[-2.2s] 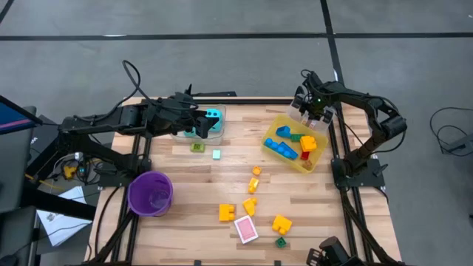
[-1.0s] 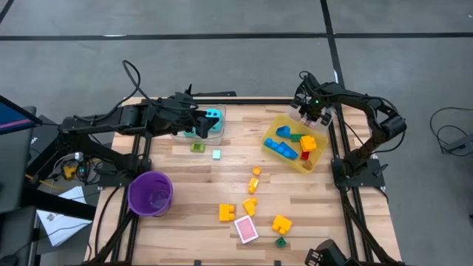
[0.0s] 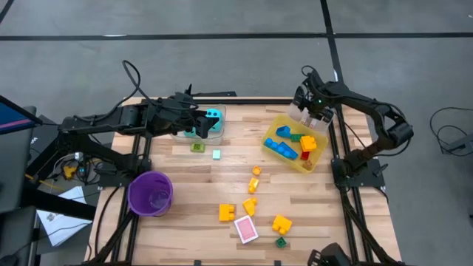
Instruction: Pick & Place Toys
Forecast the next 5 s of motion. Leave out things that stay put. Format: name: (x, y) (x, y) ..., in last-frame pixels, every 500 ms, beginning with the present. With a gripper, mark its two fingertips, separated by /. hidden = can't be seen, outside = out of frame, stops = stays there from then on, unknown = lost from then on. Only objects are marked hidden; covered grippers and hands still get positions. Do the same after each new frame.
robot's left gripper: (208, 112)/(219, 118) (209, 115)/(220, 121) (209, 115)/(220, 122) (217, 122)/(224, 132) (227, 150)/(228, 169) (240, 180)/(238, 206) (240, 207)/(237, 230) (228, 203)/(227, 224) (224, 203)/(224, 223) (226, 206)/(225, 221) (227, 196)/(228, 211)
robot's right gripper: (301, 111)/(309, 116) (297, 101)/(305, 104) (297, 114)/(303, 114) (297, 133)/(301, 129) (297, 137)/(299, 132) (310, 137)/(309, 132) (331, 133)/(327, 128) stops

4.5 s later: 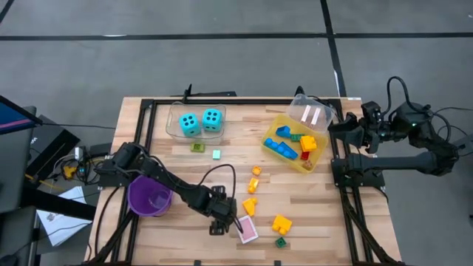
yellow toy block: hidden hidden (237, 167) (240, 149) (240, 145) (245, 144) (253, 142) (261, 139) (268, 137) (275, 136) (282, 135)
robot's left gripper: (226, 206)/(225, 221) (227, 196)/(228, 211) (233, 151)/(237, 166) (237, 137)/(241, 152) (238, 139)/(243, 155) (240, 139)/(244, 155) (241, 140)/(245, 156) (232, 137)/(239, 157) (218, 132)/(226, 149) stops
robot's right gripper: (331, 135)/(326, 129) (329, 133)/(325, 128) (305, 132)/(306, 129) (265, 136)/(269, 134) (242, 147)/(248, 145) (236, 152)/(242, 150) (237, 151)/(241, 149) (252, 143)/(256, 141) (274, 142)/(279, 139) (279, 134)/(285, 135) (278, 134)/(283, 136)

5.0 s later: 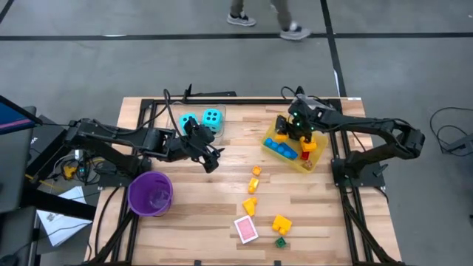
robot's left gripper: (216, 134)/(224, 148) (216, 134)/(224, 148) (216, 134)/(225, 148) (216, 134)/(225, 148) (216, 134)/(225, 148) (212, 152)/(225, 158) (208, 156)/(222, 159) (209, 153)/(223, 153) (210, 154)/(223, 155) (211, 155)/(224, 155) (215, 158)/(221, 158)
robot's right gripper: (278, 134)/(283, 136) (276, 130)/(281, 133) (277, 128)/(283, 132) (276, 123)/(284, 128) (282, 116)/(287, 119) (289, 117)/(291, 119) (288, 118)/(291, 120) stops

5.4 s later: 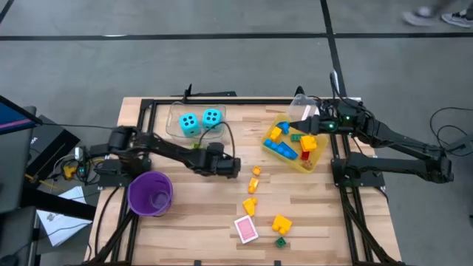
small mint block: hidden (251, 156) (253, 157) (254, 158) (257, 158) (261, 158) (265, 158) hidden hidden hidden hidden
robot's left gripper: (221, 159)/(227, 160) (245, 160)/(248, 164) (253, 157)/(255, 160) (253, 160)/(255, 162) (254, 162)/(255, 164) (254, 163)/(255, 166) (253, 160)/(253, 166) (252, 152)/(252, 159) stops
robot's right gripper: (288, 124)/(289, 124) (287, 145)/(286, 137) (277, 159)/(272, 145) (255, 167)/(250, 152) (252, 169)/(247, 158) (251, 170)/(250, 167) (262, 163)/(262, 160) (292, 155)/(294, 153) (310, 150)/(313, 149) (320, 146)/(322, 146) (319, 145)/(323, 145)

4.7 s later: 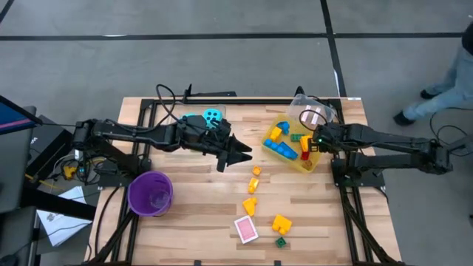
robot's left gripper: (252, 151)/(252, 158) (252, 149)/(252, 156) (252, 149)/(252, 156) (248, 158)/(249, 165) (198, 157)/(207, 158) (192, 152)/(193, 152) (193, 152)/(193, 152) (194, 147)/(194, 147) (198, 150)/(198, 150) (200, 156)/(200, 156) (197, 156)/(197, 156)
robot's right gripper: (321, 146)/(324, 146) (319, 144)/(323, 144) (316, 140)/(323, 141) (311, 133)/(316, 134) stops

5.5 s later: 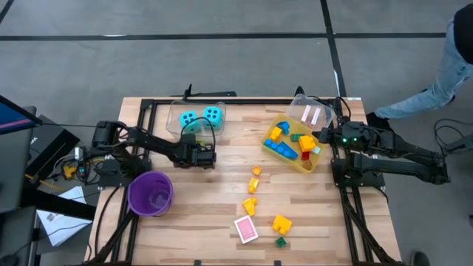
lime green block: (199, 144) (199, 142) (199, 141) (199, 141) (199, 141) (199, 141) (199, 141) hidden hidden hidden (209, 174)
robot's left gripper: (195, 146)/(195, 146) (202, 160)/(202, 160) (191, 161)/(191, 161) (195, 147)/(195, 147) (197, 145)/(197, 145) (200, 156)/(200, 156) (199, 143)/(199, 143) (198, 141)/(198, 141) (201, 139)/(201, 139) (209, 162)/(209, 162) (217, 161)/(217, 164)

